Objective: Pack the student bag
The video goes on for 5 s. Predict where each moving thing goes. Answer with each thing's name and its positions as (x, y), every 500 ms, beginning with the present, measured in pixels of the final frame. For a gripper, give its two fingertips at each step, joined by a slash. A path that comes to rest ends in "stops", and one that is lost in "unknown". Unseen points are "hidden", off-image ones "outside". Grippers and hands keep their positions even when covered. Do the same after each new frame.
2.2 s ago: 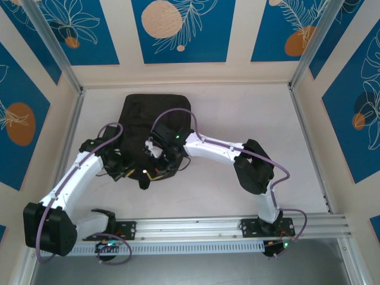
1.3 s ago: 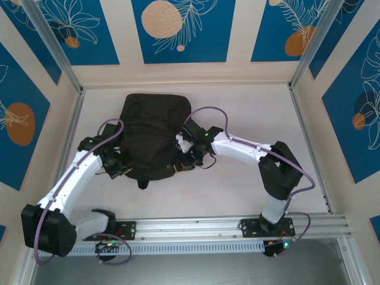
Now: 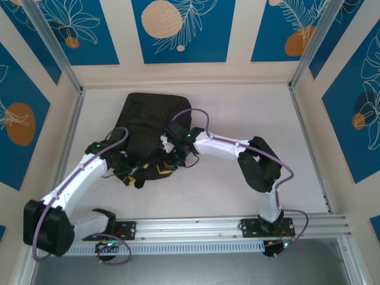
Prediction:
black backpack: (151, 134) (149, 133) (147, 131) (147, 131) (147, 131) (147, 131) (150, 132) (162, 142) (176, 153) (179, 157) (180, 158)
robot's left gripper: (135, 179)/(145, 168) (141, 169)/(141, 168) (125, 162)/(125, 162) (126, 163)/(126, 163) (126, 164)/(126, 164) (126, 164)/(126, 164) (135, 165)/(135, 165) (168, 177)/(168, 177) (185, 193)/(185, 194) (184, 195)/(186, 196) (181, 185)/(198, 193)
robot's right gripper: (160, 172)/(160, 172) (159, 171)/(159, 171) (150, 162)/(150, 162) (157, 163)/(157, 163) (162, 159)/(162, 159) (178, 148)/(178, 148) (183, 144)/(184, 144) (204, 145)/(204, 145) (220, 158)/(224, 160) (221, 155)/(232, 160) (217, 152)/(235, 158)

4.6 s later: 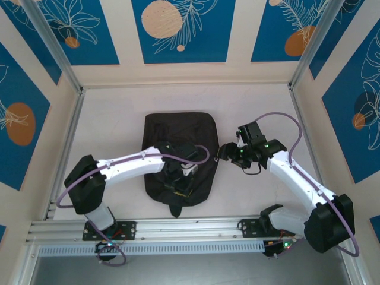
robot's left gripper: (184, 194)/(186, 195) (181, 180)/(198, 188) (137, 144)/(160, 149) (102, 161)/(125, 161) (100, 157)/(122, 154) (108, 139)/(129, 138) (113, 137)/(133, 139) stops
robot's right gripper: (221, 155)/(232, 160) (217, 150)/(235, 156) (218, 142)/(238, 143) (222, 146)/(241, 143) (223, 149)/(243, 145) (228, 146)/(248, 142) (245, 140)/(264, 141) (240, 131)/(259, 131) (237, 136)/(255, 134) (239, 132)/(257, 131) (239, 132)/(257, 131)

